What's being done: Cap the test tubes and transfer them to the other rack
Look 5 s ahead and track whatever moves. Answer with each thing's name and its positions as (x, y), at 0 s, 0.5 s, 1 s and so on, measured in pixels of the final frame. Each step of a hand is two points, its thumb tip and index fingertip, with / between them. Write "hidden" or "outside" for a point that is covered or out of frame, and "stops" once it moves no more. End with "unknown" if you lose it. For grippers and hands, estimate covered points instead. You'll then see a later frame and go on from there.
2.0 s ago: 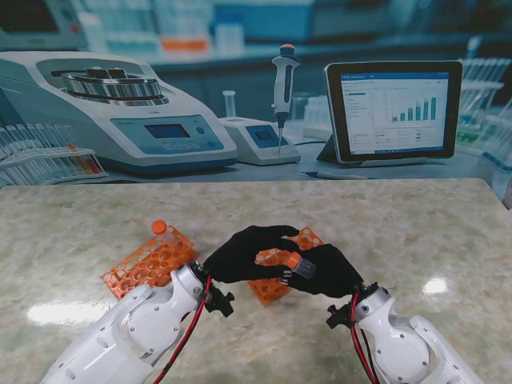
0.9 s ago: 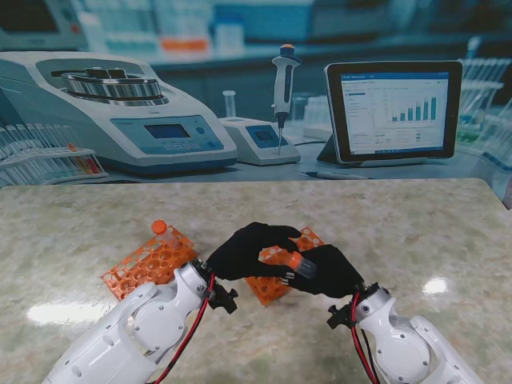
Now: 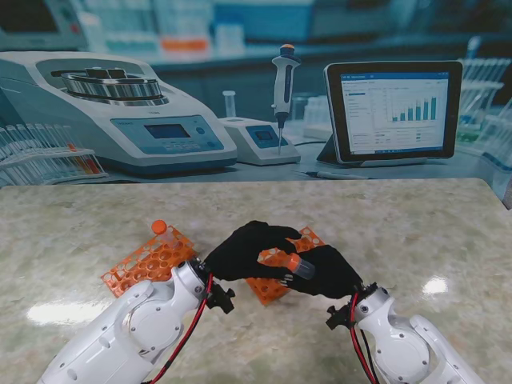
left hand: (292, 276)/(295, 252) (290, 275)/(294, 251) (291, 275)/(294, 251) (291, 276)/(296, 252) (292, 276)/(297, 252) (292, 276)/(301, 252) (291, 274)/(305, 254) (282, 258)/(308, 257) (278, 251)/(306, 256) (282, 256)/(302, 250) (287, 264)/(298, 245)

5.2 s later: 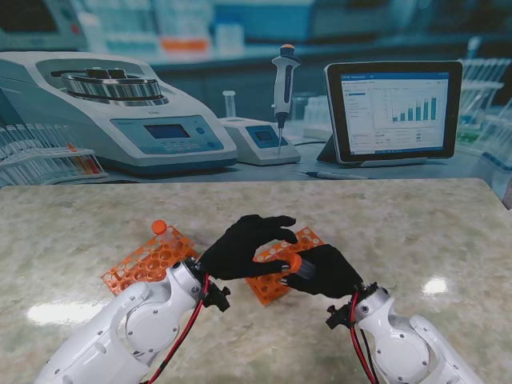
left hand: (289, 266)/(297, 242) (290, 268)/(298, 243) (289, 272)/(297, 243) (289, 278)/(297, 247) (291, 280)/(299, 251) (294, 275)/(299, 251) (294, 274)/(302, 251) (294, 274)/(305, 251) (293, 272)/(308, 252) (286, 260)/(308, 252) (282, 254)/(304, 249)

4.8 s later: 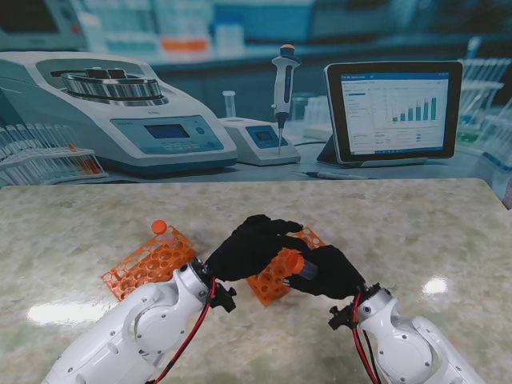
left hand: (280, 250)/(309, 252) (286, 262)/(295, 242) (294, 274)/(298, 248) (296, 275)/(301, 249) (298, 275)/(303, 250) (296, 276)/(305, 252) (290, 269)/(308, 254) (282, 256)/(305, 251) (284, 260)/(298, 244) (292, 277)/(298, 249) (296, 279)/(300, 252)

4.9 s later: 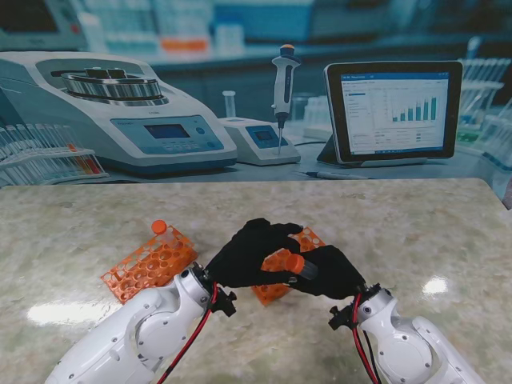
left hand: (296, 279)/(299, 252) (297, 277)/(302, 251) (296, 276)/(305, 252) (294, 272)/(307, 253) (289, 262)/(309, 255) (284, 253)/(310, 255) (282, 249)/(302, 242) (290, 268)/(299, 246) (296, 275)/(300, 250) (296, 275)/(303, 251) (293, 274)/(306, 252)

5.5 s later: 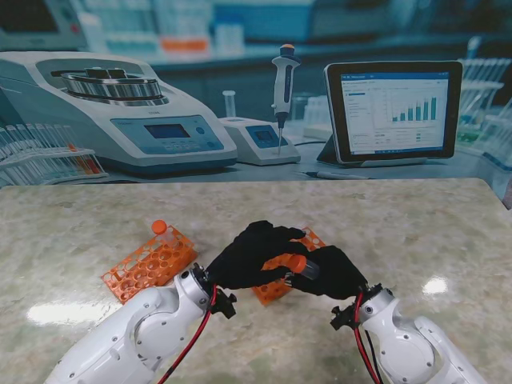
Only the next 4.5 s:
orange screw cap: (298, 263) (296, 264) (296, 263) (296, 264) (297, 266) (296, 266) (293, 263) (289, 259) (284, 258) (282, 257)
left hand: (291, 273)/(309, 254) (284, 259)/(304, 250) (293, 267)/(308, 253) (302, 276)/(315, 261) (307, 280)/(317, 268) (308, 280)/(313, 271) (308, 275)/(308, 269) (306, 268)/(303, 265) (299, 268)/(297, 263) (300, 268)/(297, 262)
right hand: (286, 281)/(299, 256) (284, 282)/(298, 256) (284, 282)/(298, 256) (284, 283)/(298, 257) (284, 286)/(299, 259) (282, 287)/(299, 261) (278, 286)/(296, 259) (274, 283)/(293, 256) (275, 279)/(292, 252) (279, 274)/(294, 250)

